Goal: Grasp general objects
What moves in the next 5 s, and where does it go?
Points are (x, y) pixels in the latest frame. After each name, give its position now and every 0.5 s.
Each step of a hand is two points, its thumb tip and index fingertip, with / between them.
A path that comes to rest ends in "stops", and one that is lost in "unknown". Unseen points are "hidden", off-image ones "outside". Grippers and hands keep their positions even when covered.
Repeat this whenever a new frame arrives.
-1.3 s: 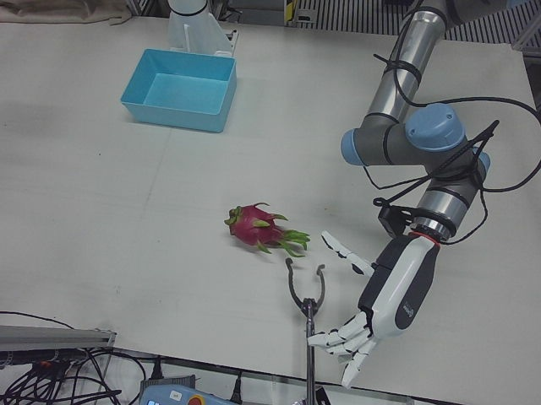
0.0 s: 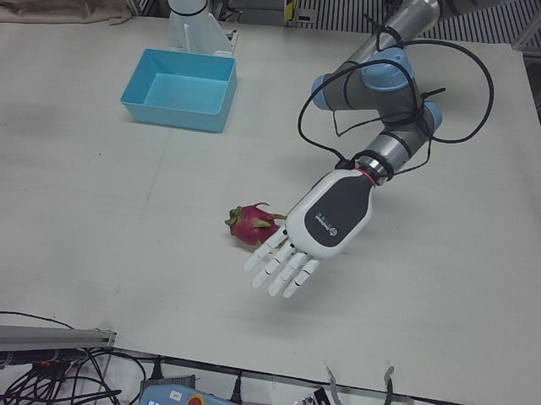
pink dragon fruit: (262, 230) (262, 230) (262, 230) (262, 230) (262, 229) (261, 229) (256, 220) (235, 184) (214, 148) (201, 117) (196, 92)
white five-fingered robot hand: (293, 221)/(246, 268) (272, 210)/(228, 248) (250, 198)/(210, 227) (243, 203)/(205, 235) (238, 210)/(203, 243) (239, 217)/(215, 245) (234, 214)/(218, 238) (208, 179)/(189, 201) (182, 144)/(161, 163) (168, 112)/(146, 130) (165, 86)/(145, 102)

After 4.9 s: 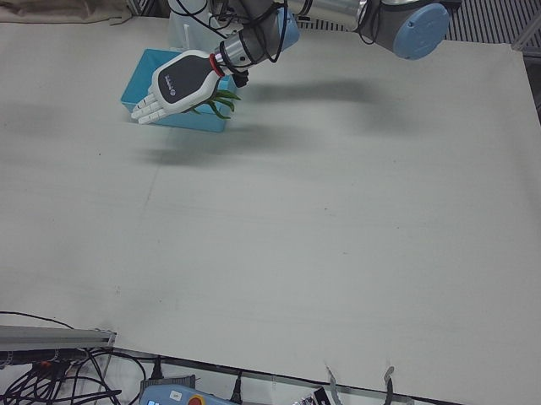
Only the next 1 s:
white five-fingered robot hand: (164, 87)/(144, 103) (175, 79)/(153, 99) (197, 56)/(155, 94)

